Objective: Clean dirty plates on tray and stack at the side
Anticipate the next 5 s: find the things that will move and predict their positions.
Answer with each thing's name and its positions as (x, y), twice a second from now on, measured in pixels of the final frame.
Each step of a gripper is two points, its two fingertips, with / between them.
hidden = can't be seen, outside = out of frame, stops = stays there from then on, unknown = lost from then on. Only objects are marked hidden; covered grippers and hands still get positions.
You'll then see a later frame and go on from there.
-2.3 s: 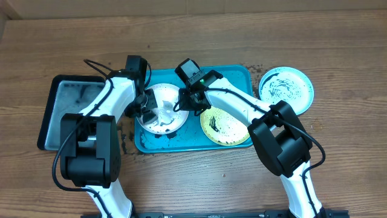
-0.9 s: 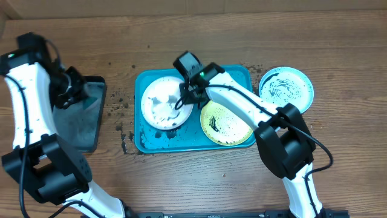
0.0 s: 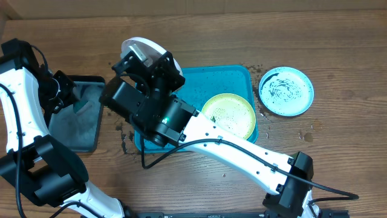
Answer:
white plate: (152, 63) (156, 64) (163, 72) (170, 80) (168, 83) (166, 87) (164, 94) (162, 100) stops
green sponge: (79, 105) (79, 105) (79, 105) (80, 105) (84, 102) (89, 98) (112, 93) (146, 96) (165, 107) (167, 108) (168, 109)
robot's left gripper: (76, 101)/(76, 101) (76, 101)/(76, 101) (76, 101)/(76, 101) (76, 101)/(76, 101) (76, 101)/(76, 101) (81, 99)/(81, 98) (111, 86)/(111, 86) (151, 85)/(152, 85) (166, 100)/(168, 99) (164, 100)/(170, 99) (165, 103)/(168, 102)
robot's right gripper: (172, 56)/(172, 56) (169, 51)/(169, 51) (169, 51)/(169, 51) (201, 60)/(201, 60) (202, 65)/(202, 65) (197, 77)/(197, 77) (191, 92)/(191, 92) (189, 96)/(189, 96) stops

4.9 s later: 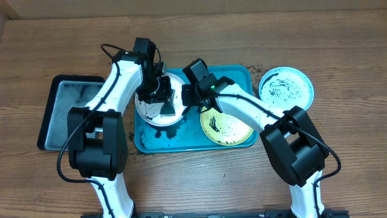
white plate: (161, 99) (164, 104) (161, 104) (158, 107) (155, 110) (159, 102) (167, 76) (166, 54) (168, 50) (172, 59) (175, 78)
green sponge: (167, 108) (171, 113) (167, 112) (172, 109) (156, 111) (119, 102) (85, 94) (71, 102) (72, 102) (83, 97) (115, 87)
robot's left gripper: (165, 100)/(169, 100) (167, 108)/(167, 108) (162, 108)/(162, 108) (175, 101)/(176, 100) (148, 107)/(148, 107) (122, 92)/(122, 92) (71, 93)/(71, 92) (62, 97)/(62, 97) (63, 97)/(63, 97) (63, 97)/(63, 97) (113, 77)/(113, 77)
robot's right gripper: (189, 96)/(189, 96) (191, 99)/(191, 99) (188, 103)/(188, 103) (186, 103)/(186, 103) (180, 107)/(180, 107) (186, 103)/(186, 103) (202, 59)/(202, 59) (179, 46)/(179, 46) (183, 43)/(183, 43) (194, 61)/(194, 61) (201, 79)/(201, 79)

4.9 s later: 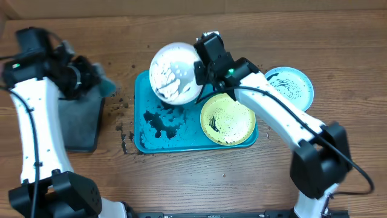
white plate: (177, 73) (167, 94) (166, 97) (165, 98) (165, 98) (165, 98) (166, 96) (167, 95) (158, 82) (153, 67) (159, 64)
green sponge: (106, 87) (151, 87) (169, 101) (172, 106) (169, 107) (161, 104) (141, 94) (121, 84) (88, 83) (71, 86) (71, 87)
robot's left gripper: (101, 79)/(101, 79) (148, 80)/(148, 80) (166, 93)/(167, 93) (175, 101)/(175, 101) (157, 102)/(157, 102) (169, 98)/(169, 98) (164, 100)/(164, 100) (121, 80)/(122, 79) (72, 72)/(72, 72) (63, 80)/(63, 80) (63, 80)/(63, 80)
robot's right gripper: (205, 70)/(205, 70) (193, 89)/(193, 89) (192, 92)/(192, 92) (191, 93)/(191, 93) (191, 94)/(191, 94) (191, 94)/(191, 94) (191, 94)/(191, 94) (190, 92)/(191, 92) (189, 62)/(189, 62) (163, 53)/(163, 53) (168, 51)/(168, 51)

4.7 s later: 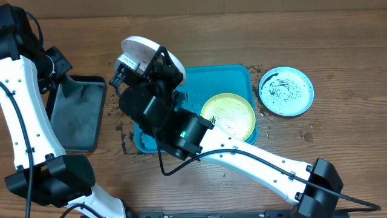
white plate: (153, 62) (163, 65) (238, 61) (289, 72) (287, 89) stops
yellow plate: (228, 119) (228, 119) (228, 119) (228, 119) (228, 119) (228, 119) (228, 119) (221, 116) (217, 116) stops
teal tray: (195, 109) (195, 109) (195, 109) (195, 109) (195, 109) (195, 109) (195, 109) (188, 106) (185, 105) stops
robot's right gripper: (166, 51)/(166, 51) (178, 54)/(178, 54) (264, 54)/(264, 54) (320, 83)/(320, 84) (295, 81)/(306, 88) (252, 106)/(261, 108) (251, 111)/(258, 113) (250, 116)/(252, 116) (244, 114)/(248, 115) (239, 108)/(243, 109) (239, 99)/(243, 98)

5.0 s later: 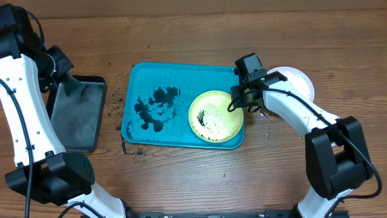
yellow plate: (216, 116) (215, 116) (204, 116) (194, 113) (190, 104) (186, 97) (183, 96) (186, 98) (186, 101) (181, 105) (180, 107)
green sponge: (73, 85) (73, 85) (73, 85) (85, 82) (135, 88) (172, 94) (182, 96) (178, 102) (179, 103) (167, 107) (175, 107)
robot's left gripper: (65, 79)/(65, 78) (65, 79)/(65, 78) (65, 79)/(65, 78) (70, 77)/(70, 76) (137, 81)/(137, 81) (169, 81)/(169, 81) (184, 93)/(184, 93) (176, 92)/(177, 92) (181, 95)/(182, 95) (159, 100)/(159, 100) (182, 92)/(182, 92)
robot's right gripper: (239, 99)/(243, 98) (235, 106)/(238, 106) (229, 118)/(230, 118) (216, 114)/(217, 114) (215, 99)/(215, 99) (213, 102)/(213, 102) (204, 96)/(205, 96) (212, 100)/(213, 100) (212, 102)/(212, 102) (207, 106)/(207, 106) (207, 106)/(207, 106)

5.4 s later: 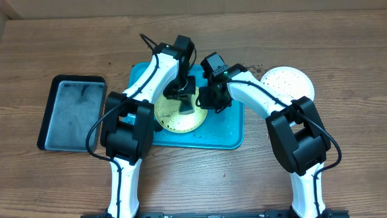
yellow plate: (181, 108) (180, 108) (179, 104) (176, 87) (170, 87) (171, 87) (175, 82) (178, 68) (173, 77) (172, 80) (233, 48)
green sponge: (186, 106) (151, 104) (116, 95) (65, 104) (72, 114) (76, 119) (74, 117) stops
robot's left gripper: (182, 99)/(182, 99) (150, 102)/(151, 102) (105, 79)/(106, 79) (52, 99)/(52, 98) (65, 109)/(66, 109) (65, 116)/(73, 106) (71, 102)/(78, 92) (66, 95)/(82, 74) (58, 101)/(78, 81) stops
robot's right gripper: (207, 106)/(207, 106) (204, 107)/(204, 107) (205, 99)/(205, 99) (197, 78)/(197, 78) (187, 78)/(187, 78) (188, 77)/(188, 77) (193, 73)/(193, 73) (197, 60)/(197, 60) (184, 66)/(184, 66) (189, 74)/(189, 74) (255, 45)/(255, 45)

